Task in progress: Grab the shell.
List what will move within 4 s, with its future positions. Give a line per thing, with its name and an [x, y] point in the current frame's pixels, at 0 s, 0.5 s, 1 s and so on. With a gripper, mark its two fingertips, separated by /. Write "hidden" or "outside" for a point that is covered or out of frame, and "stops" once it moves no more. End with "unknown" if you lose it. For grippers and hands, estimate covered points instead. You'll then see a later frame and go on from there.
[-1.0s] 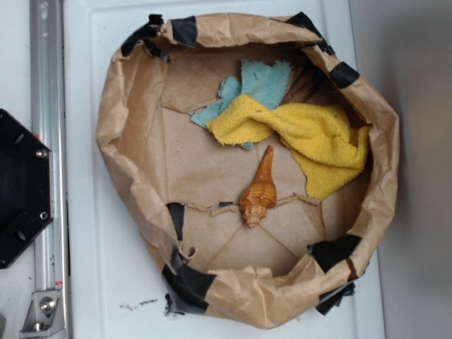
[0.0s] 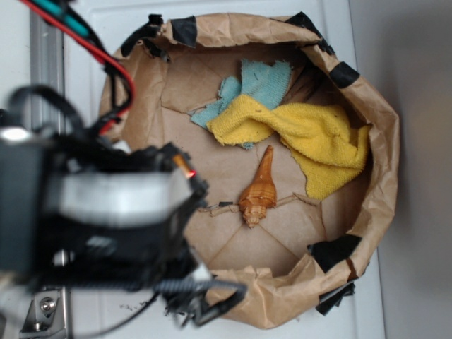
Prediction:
orange spiral shell: [258, 192] hidden hidden [272, 180] [271, 178] [271, 177] hidden hidden hidden
black robot gripper: [124, 147]/[201, 273] [222, 148]/[257, 248] [242, 155]/[266, 251] [251, 166]/[266, 239] [231, 143]/[247, 219] [230, 128]/[248, 210] [240, 130]/[255, 217] [248, 133]/[260, 225] [253, 136]/[263, 230]

